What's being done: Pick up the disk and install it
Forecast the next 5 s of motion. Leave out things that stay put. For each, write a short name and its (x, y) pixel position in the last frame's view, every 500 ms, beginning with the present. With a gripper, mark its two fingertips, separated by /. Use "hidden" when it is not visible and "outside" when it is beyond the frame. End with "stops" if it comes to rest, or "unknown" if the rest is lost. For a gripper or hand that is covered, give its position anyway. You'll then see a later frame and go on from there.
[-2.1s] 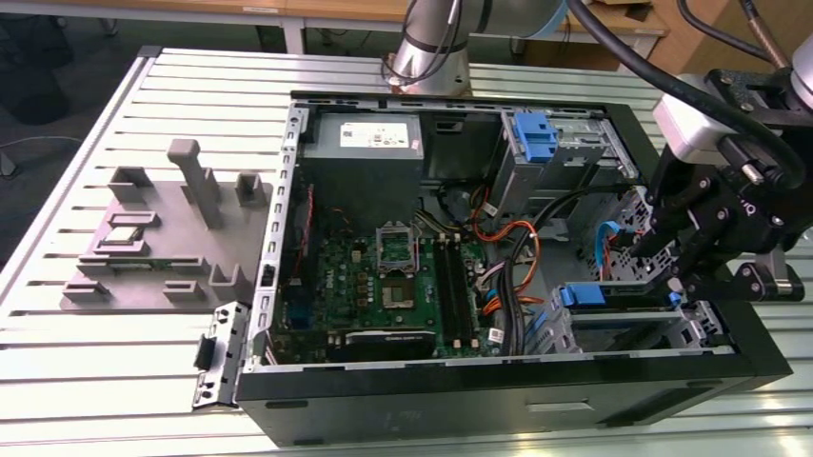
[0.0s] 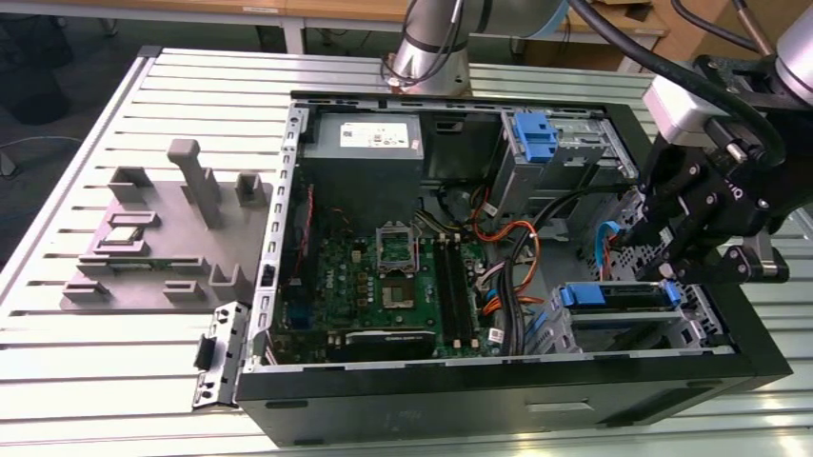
gripper: (631, 242)/(644, 275) (631, 240)/(643, 273) (631, 240)/(643, 273) (630, 240)/(643, 273) (628, 235)/(640, 267) (624, 228)/(637, 259) (620, 222)/(632, 253) stops

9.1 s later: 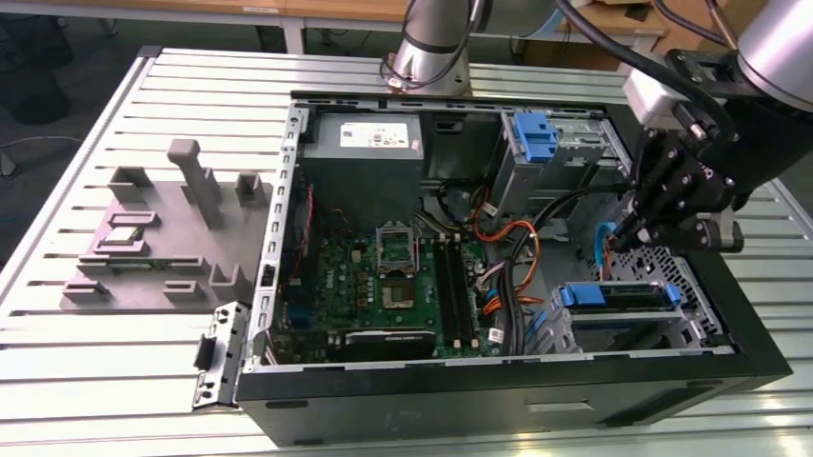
blue SATA cable: (606, 241) (607, 244) (607, 246) (608, 247) (608, 247) (609, 249) (610, 251) stops
gripper: (624, 238)/(626, 243) (627, 244)/(629, 250) (628, 247)/(630, 253) (628, 247)/(630, 253) (630, 251)/(632, 257) (632, 256)/(634, 262) (634, 261)/(636, 267) (635, 265)/(637, 271) (635, 270)/(638, 276) stops

